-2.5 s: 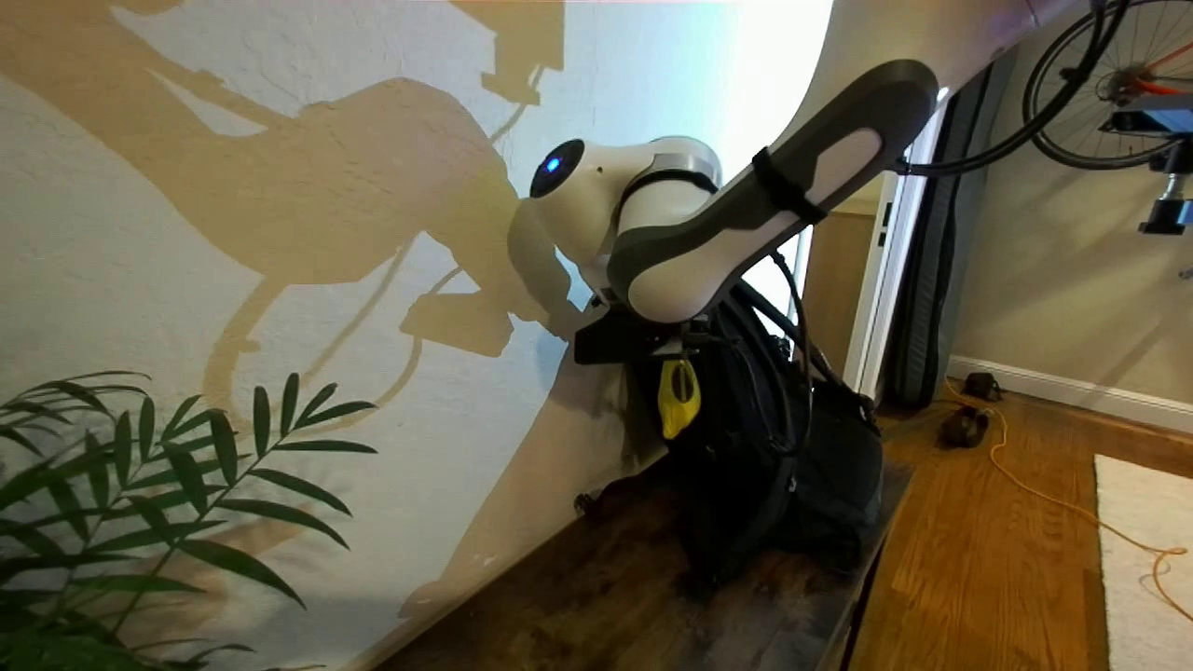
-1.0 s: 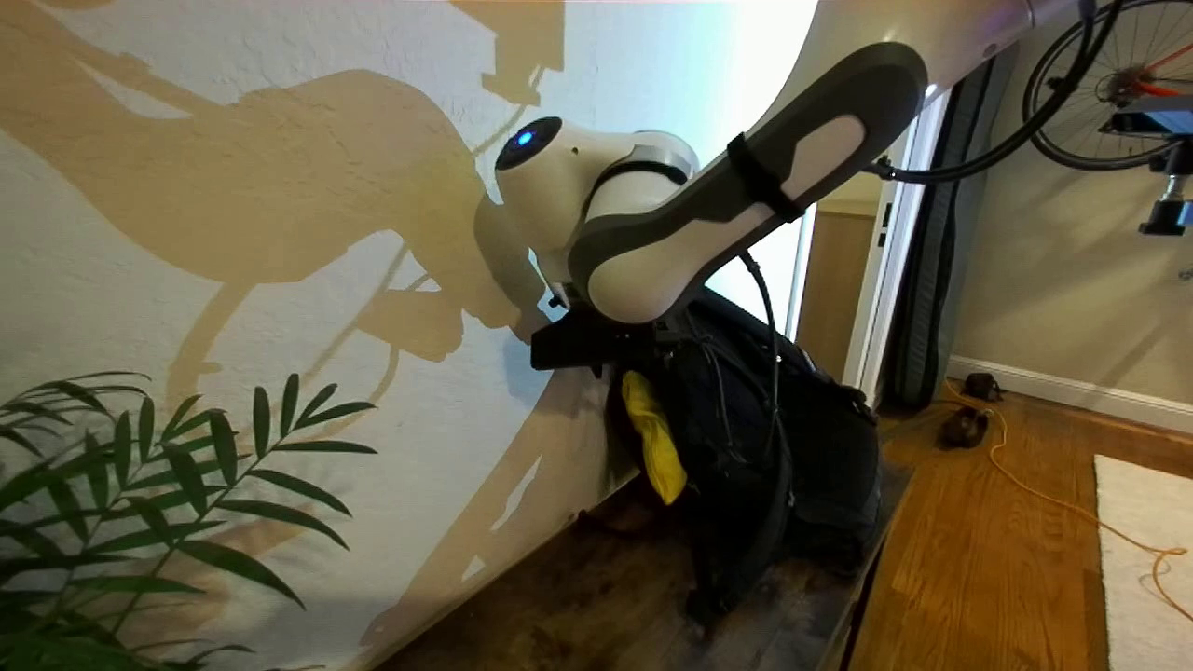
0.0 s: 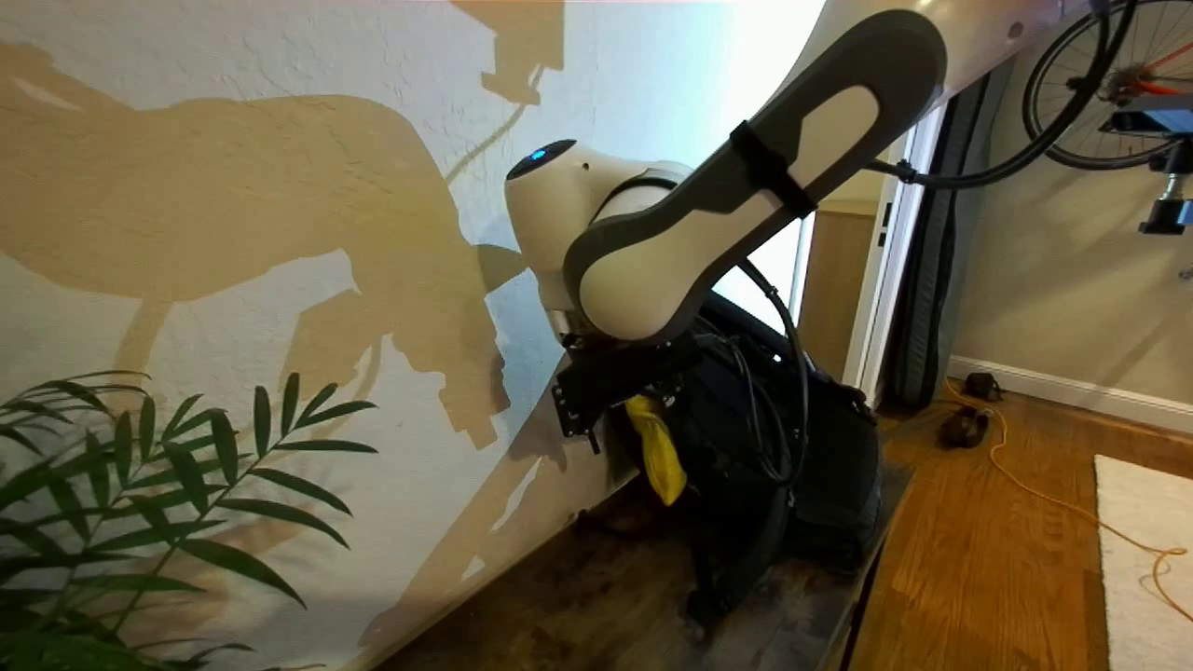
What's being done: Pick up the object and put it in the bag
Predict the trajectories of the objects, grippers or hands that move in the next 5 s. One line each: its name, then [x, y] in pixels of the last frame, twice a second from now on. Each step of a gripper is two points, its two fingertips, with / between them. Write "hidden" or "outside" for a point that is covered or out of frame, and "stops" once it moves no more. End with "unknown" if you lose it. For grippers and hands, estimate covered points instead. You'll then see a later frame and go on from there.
yellow cloth: [654, 438] [654, 438] [654, 438] [654, 438] [654, 438] [654, 439] [654, 439] [653, 441] [636, 462] [615, 469] [603, 460]
black backpack: [749, 445] [749, 445] [749, 445] [749, 445] [749, 445] [749, 446] [749, 448] [749, 450] [737, 469] [727, 482] [720, 485]
gripper: [661, 421]/[598, 447] [694, 385]/[636, 416] [707, 369]/[656, 403] [691, 391]/[642, 421] [688, 386]/[641, 419] [693, 372]/[649, 409] [688, 384]/[662, 406] [677, 398]/[670, 404] [661, 417]/[655, 422] [643, 418]/[636, 423] [643, 397]/[637, 400]

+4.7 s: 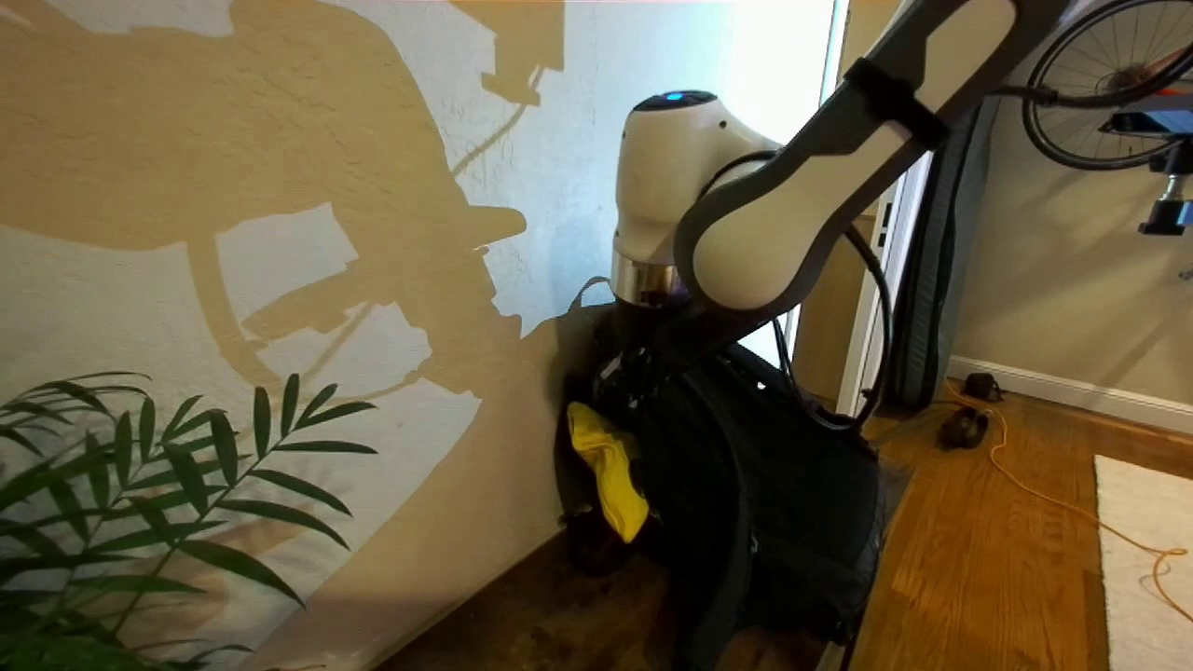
yellow cloth: [608, 470] [601, 456] [583, 431] [575, 407] hidden hidden hidden hidden hidden hidden hidden
black backpack: [723, 486] [719, 484] [706, 481] [693, 477] [696, 472] [702, 478] [699, 511] stops
gripper: [640, 411]/[634, 415] [643, 389]/[638, 392] [631, 348]/[625, 350] [641, 305]/[636, 306] [673, 277]/[668, 277] [682, 308]/[677, 309] [616, 411]/[611, 413] [600, 427]/[593, 429] [621, 424]/[592, 434] [654, 390]/[604, 400] [678, 374]/[624, 391]

